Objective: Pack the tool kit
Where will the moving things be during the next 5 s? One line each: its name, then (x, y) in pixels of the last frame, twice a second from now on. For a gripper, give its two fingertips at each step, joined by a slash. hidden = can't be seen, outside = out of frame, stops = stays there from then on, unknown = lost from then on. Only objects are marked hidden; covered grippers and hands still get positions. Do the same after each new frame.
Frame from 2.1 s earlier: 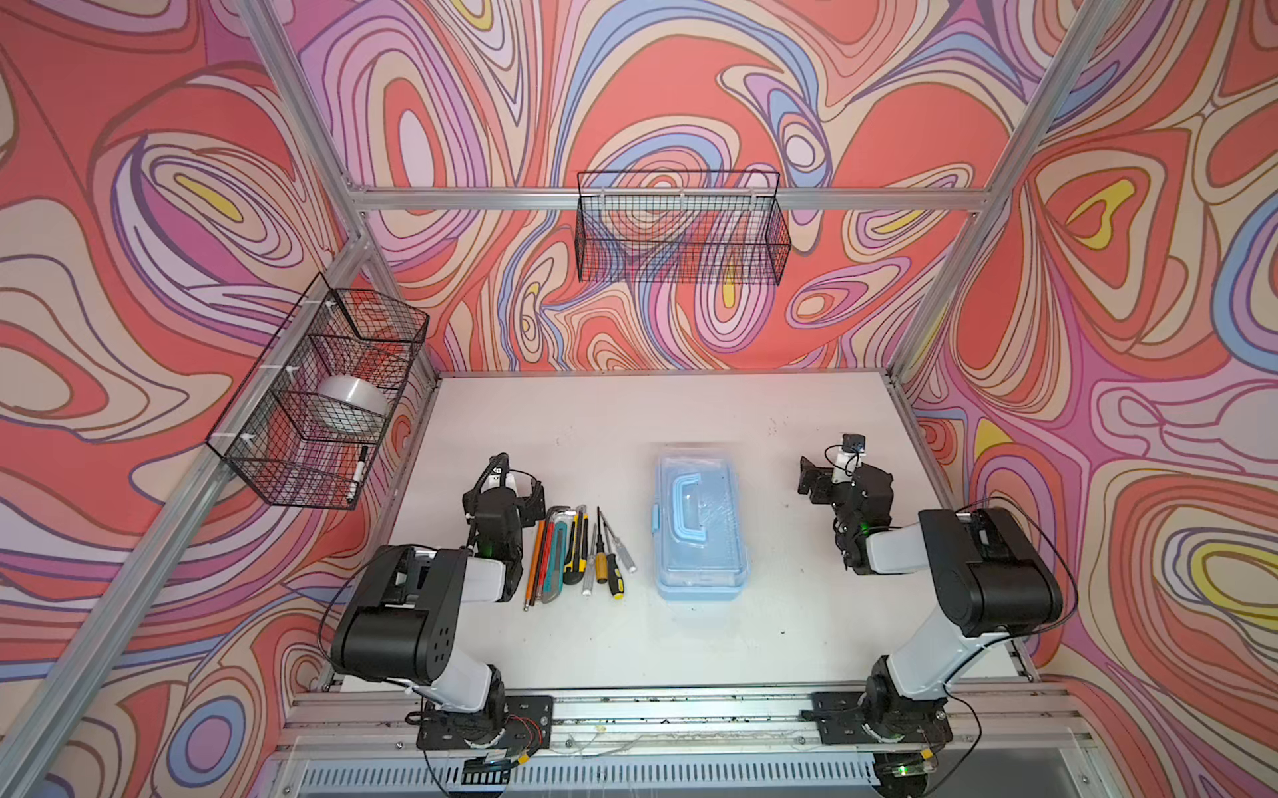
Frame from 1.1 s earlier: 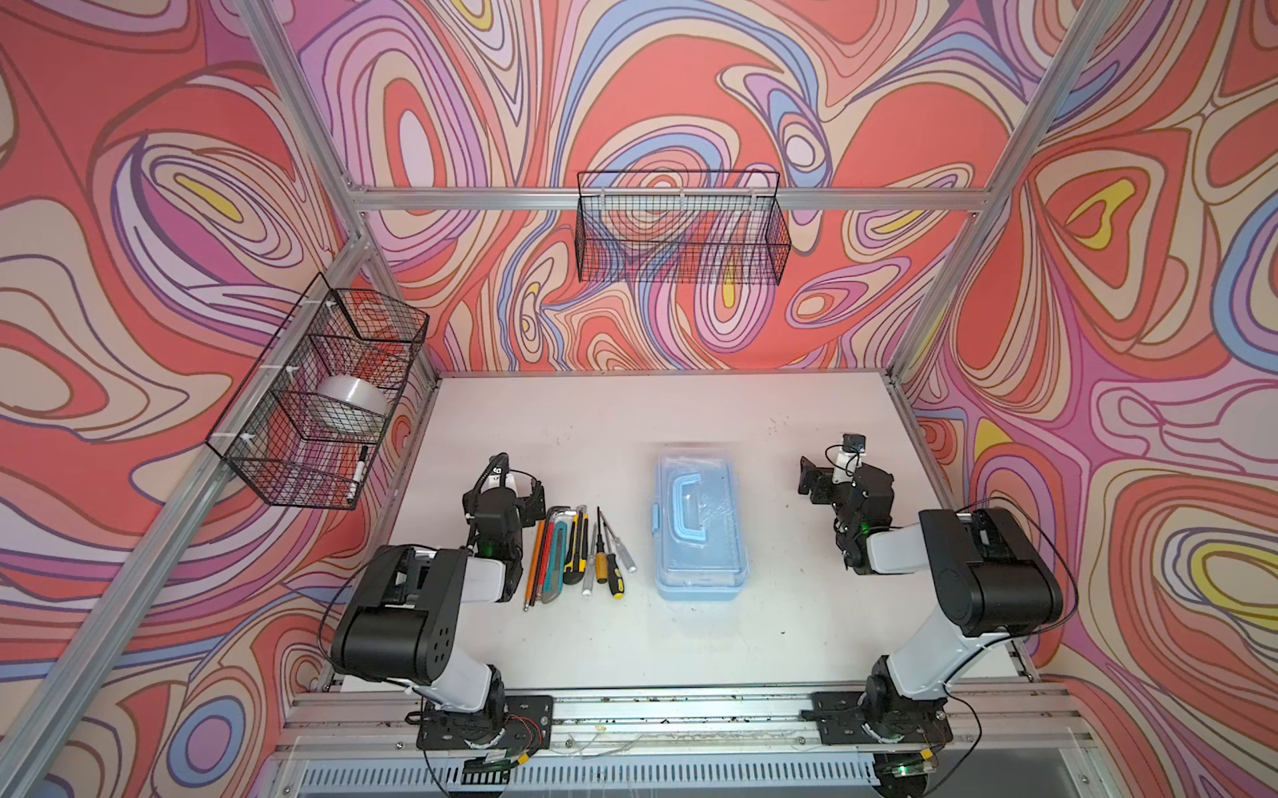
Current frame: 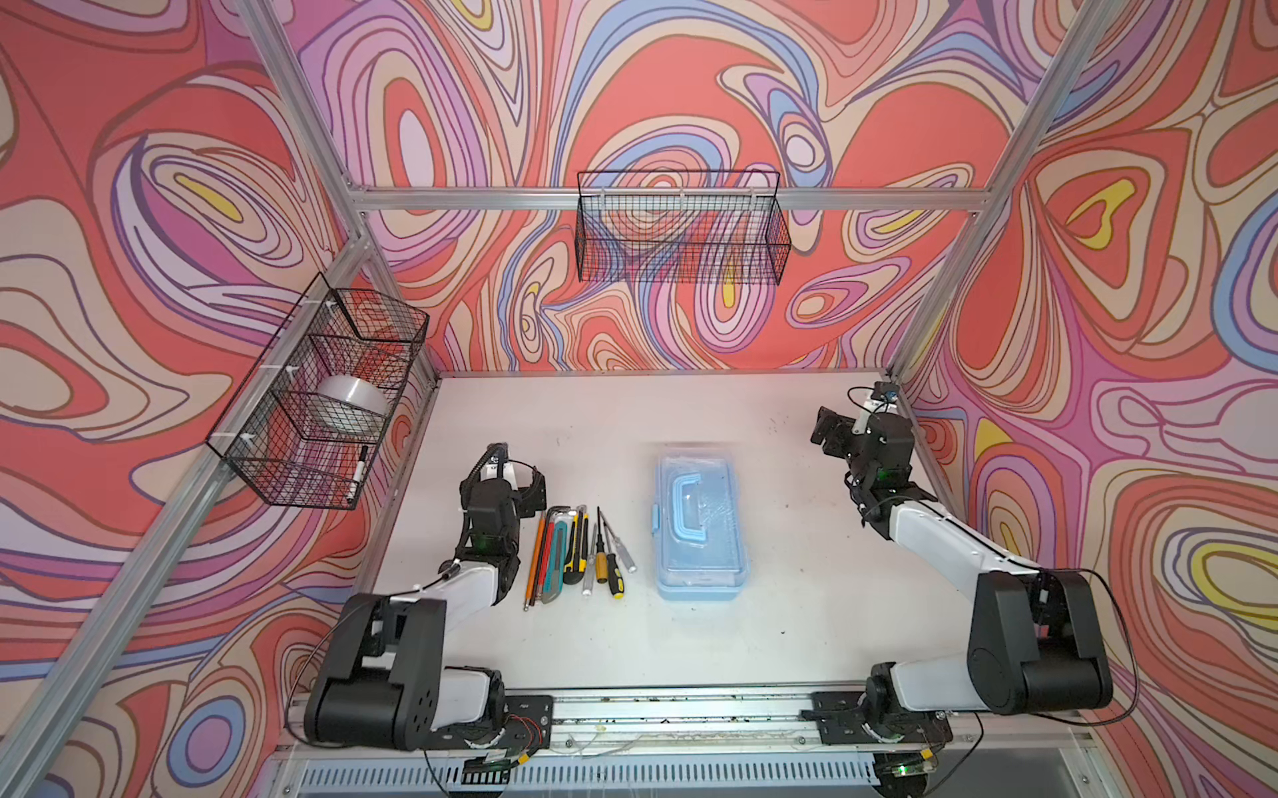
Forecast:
blue plastic toolbox with clear lid: (699, 527) (699, 527) (699, 527) (699, 527) (699, 527) (704, 528) (708, 530) (705, 525) (702, 508) stops
robot's left gripper: (483, 472)/(533, 469) (519, 474)/(563, 461) (592, 496)/(626, 489) (610, 504)/(641, 497) (610, 517)/(641, 510) (632, 517)/(663, 512) (646, 521)/(673, 518) (641, 525)/(664, 522) (653, 519)/(671, 510) (665, 502)/(679, 494) (666, 496)/(679, 484)
robot's right gripper: (820, 410)/(865, 421) (755, 423)/(797, 430) (706, 473)/(727, 478) (669, 503)/(694, 511) (658, 496)/(684, 508) (655, 498)/(675, 511) (668, 511)/(679, 517) (696, 499)/(697, 501) (701, 479)/(700, 482) stops

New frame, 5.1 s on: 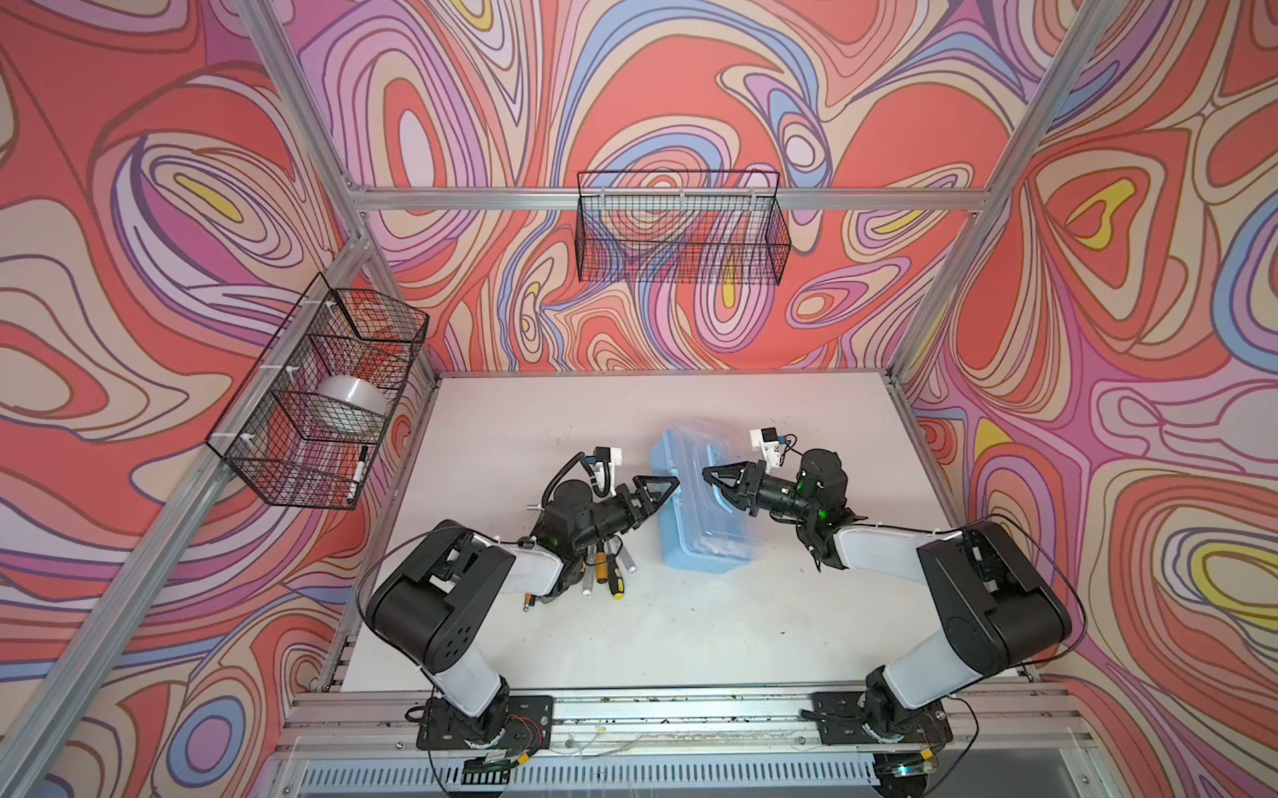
robot's left gripper: (666, 496)/(679, 483) (661, 492)/(673, 476) (662, 450)/(665, 447) (659, 474)/(673, 469) (664, 488)/(679, 482) (675, 478)/(690, 473) (681, 478)/(696, 472) (677, 483)/(693, 478) (685, 475)/(700, 469) (695, 464)/(711, 458) (732, 448)/(752, 446)
robot's right gripper: (704, 475)/(704, 477) (701, 470)/(702, 473) (698, 470)/(699, 473) (702, 478)/(704, 481) (705, 473)/(707, 476) (704, 470)/(705, 473) (707, 472)/(708, 476) (705, 470)/(705, 474) (703, 471)/(703, 479) (718, 461)/(730, 474) (782, 459)/(807, 471)

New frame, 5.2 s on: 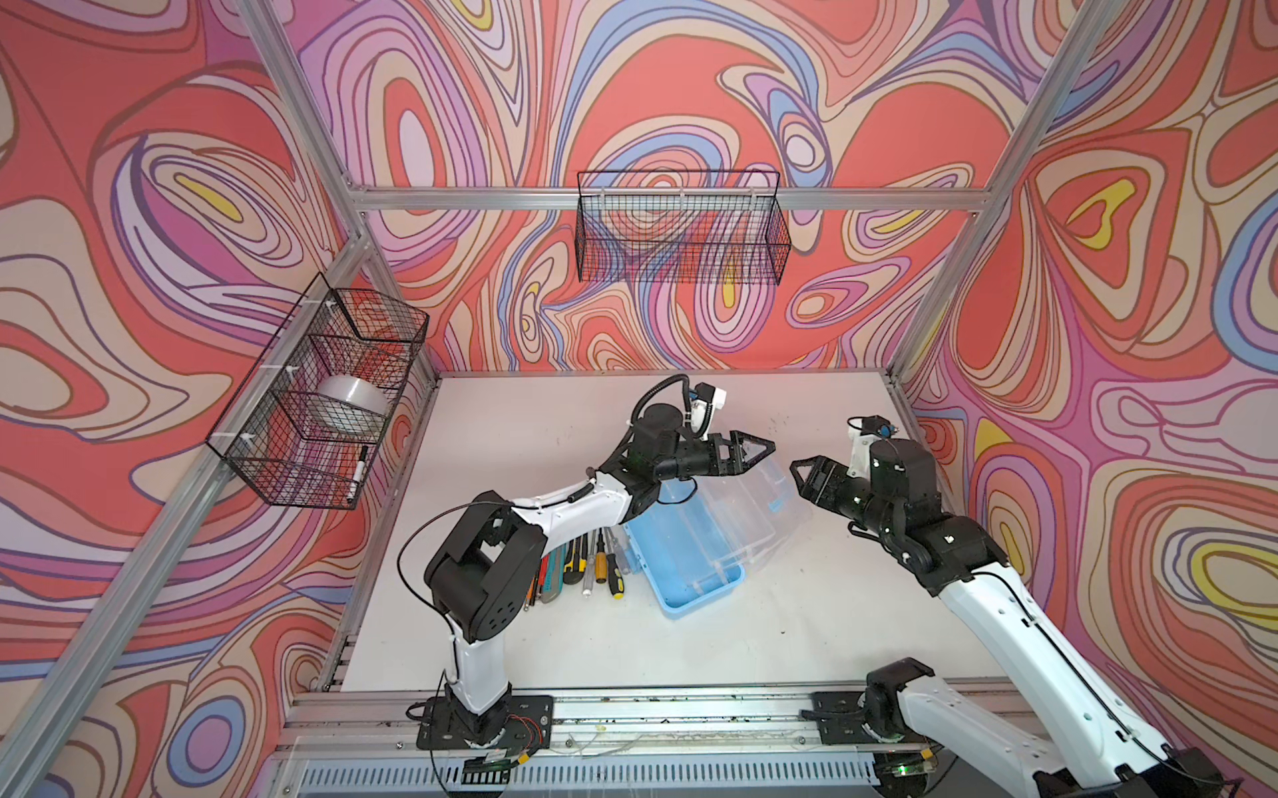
robot's left gripper: (750, 450)/(774, 448) (764, 437)/(788, 438) (669, 464)/(706, 467) (609, 517)/(646, 517) (615, 523)/(647, 521) (629, 481)/(659, 477) (621, 455)/(651, 450) (561, 481)/(599, 476) (511, 532)/(541, 523) (522, 541)/(544, 534) (524, 544)/(543, 537)
robot's right gripper: (793, 465)/(821, 477) (786, 473)/(811, 484) (767, 476)/(790, 483) (747, 481)/(767, 484) (745, 481)/(765, 485) (740, 481)/(759, 484) (736, 481)/(756, 484) (725, 475)/(741, 478) (713, 481)/(728, 483) stops

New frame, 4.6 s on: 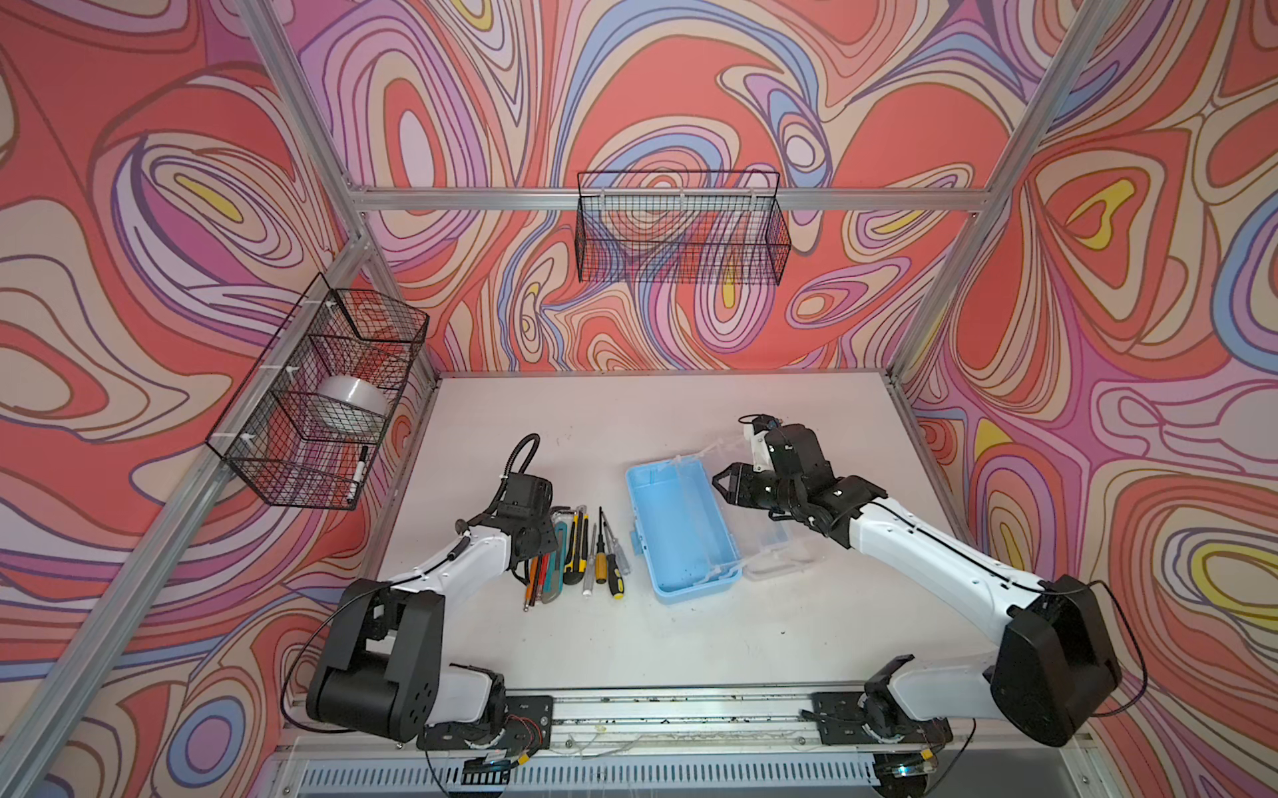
orange hex key: (533, 561) (533, 561) (533, 561) (533, 560) (533, 559) (536, 556) (545, 547) (548, 537) (569, 526) (634, 529) (679, 545)
robot's left gripper: (523, 542)/(544, 536) (524, 544)/(543, 537) (523, 542)/(541, 535) (527, 534)/(543, 528) (531, 532)/(544, 527) (535, 529)/(542, 527) (540, 517)/(543, 516) (539, 512)/(541, 511) (560, 488)/(563, 487) (637, 486)/(639, 485) (675, 506)/(678, 505)

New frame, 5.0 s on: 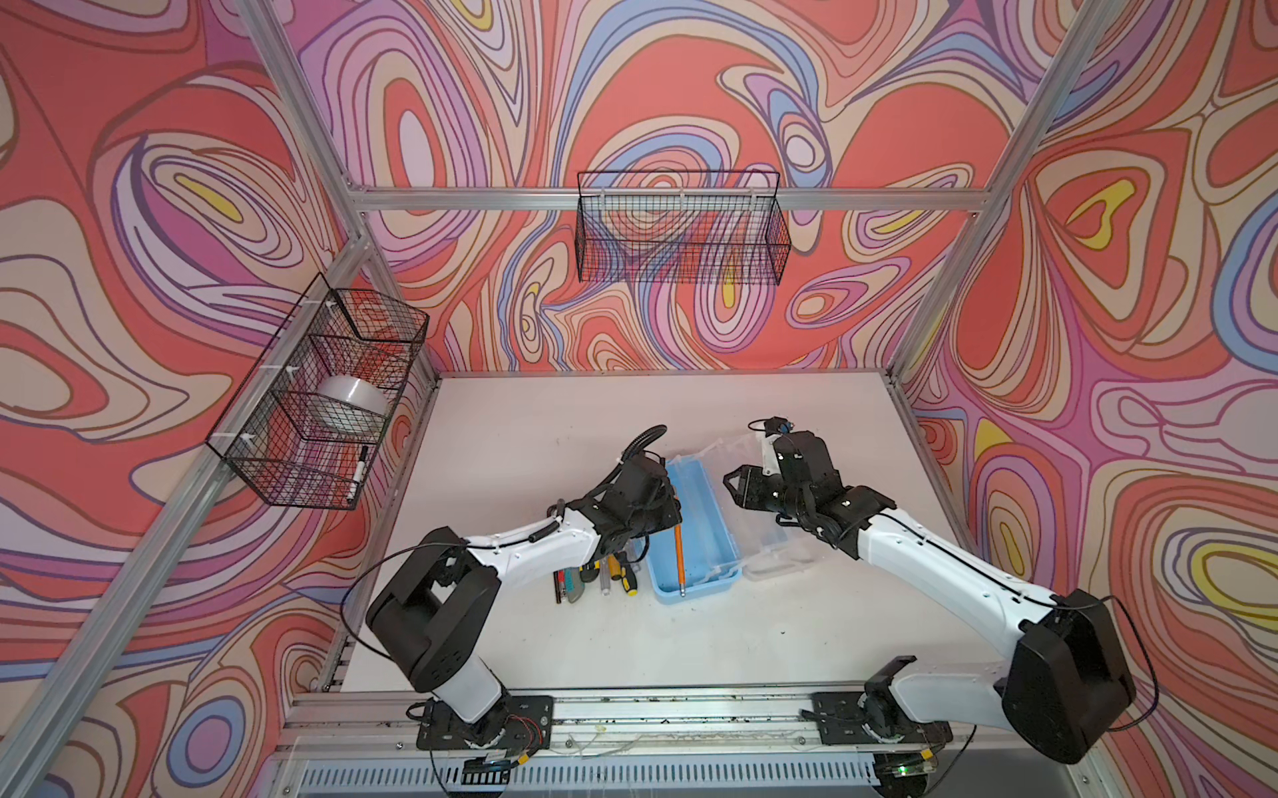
orange hex key: (679, 545) (691, 535) (697, 535) stops
black hex key: (553, 553) (553, 553) (553, 553) (553, 553) (553, 553) (553, 553) (553, 553) (553, 553) (555, 551) (552, 548) (587, 514)
robot's left gripper: (675, 506)/(678, 505) (686, 497)/(688, 496) (683, 497)/(698, 492) (625, 488)/(650, 484) (532, 530)/(548, 524) (540, 543)/(551, 539) (542, 543)/(551, 539) (544, 539)/(551, 537) (549, 535)/(550, 535) (540, 534)/(541, 534) (590, 497)/(591, 497)
robot's right gripper: (725, 479)/(741, 481) (726, 482)/(742, 484) (723, 483)/(739, 485) (705, 475)/(722, 475) (660, 514)/(675, 511) (657, 513)/(672, 509) (657, 514)/(672, 510) (658, 512)/(673, 509) (659, 507)/(674, 504) (662, 501)/(677, 498) (685, 487)/(700, 486)

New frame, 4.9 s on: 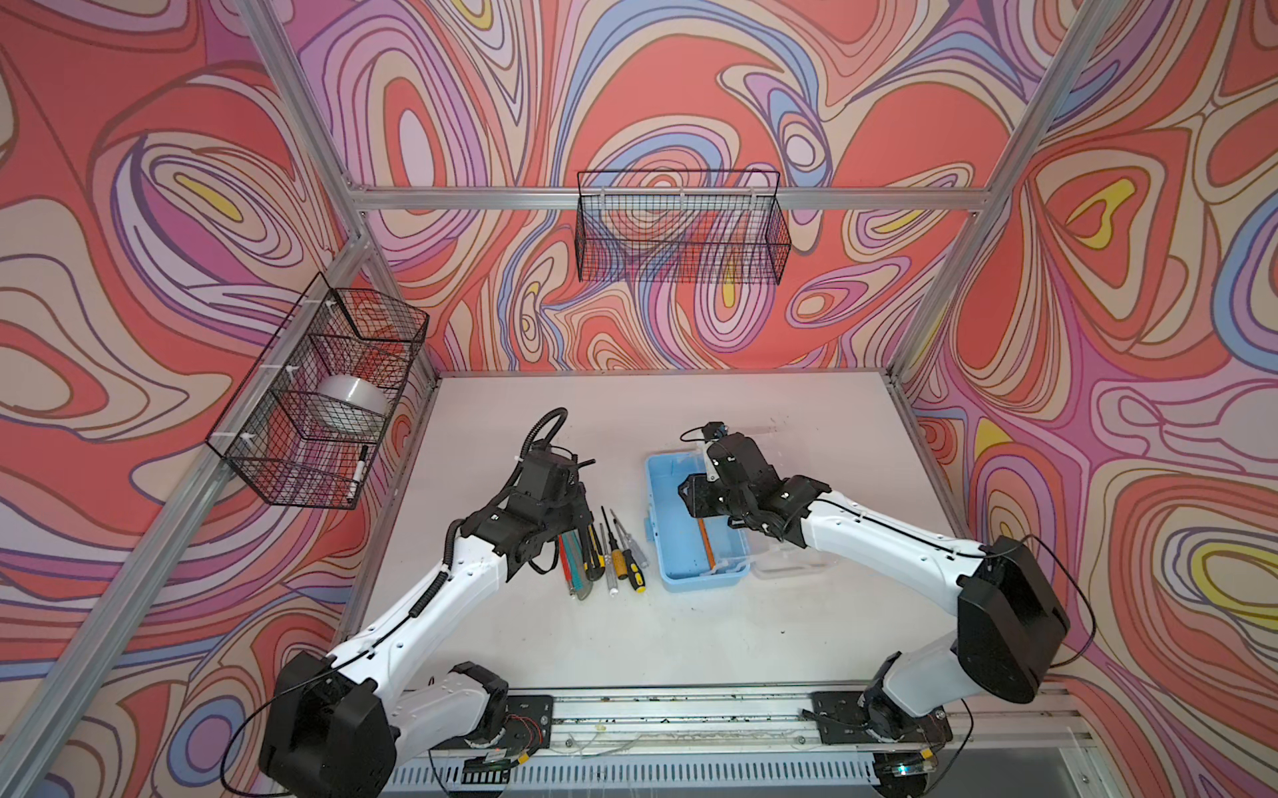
black hex key: (573, 515) (675, 507) (682, 520) stops
red hex key: (563, 555) (563, 555) (563, 555) (563, 555) (563, 555) (563, 555) (563, 555) (563, 555) (563, 555) (565, 531) (640, 517)
robot's left gripper: (579, 502)/(579, 501) (674, 489)/(675, 489) (677, 501)/(686, 499) (681, 479)/(699, 475) (574, 501)/(604, 496) (530, 544)/(554, 535) (547, 545)/(563, 539) (553, 548)/(563, 544) (560, 542)/(560, 542) (556, 532)/(557, 531) (646, 499)/(647, 499)
robot's right gripper: (680, 490)/(695, 489) (710, 476)/(726, 477) (715, 482)/(732, 482) (710, 479)/(727, 479) (675, 503)/(695, 500) (660, 512)/(676, 509) (662, 511)/(678, 508) (662, 511)/(679, 508) (662, 513)/(679, 509) (665, 509)/(682, 506) (704, 471)/(721, 472)

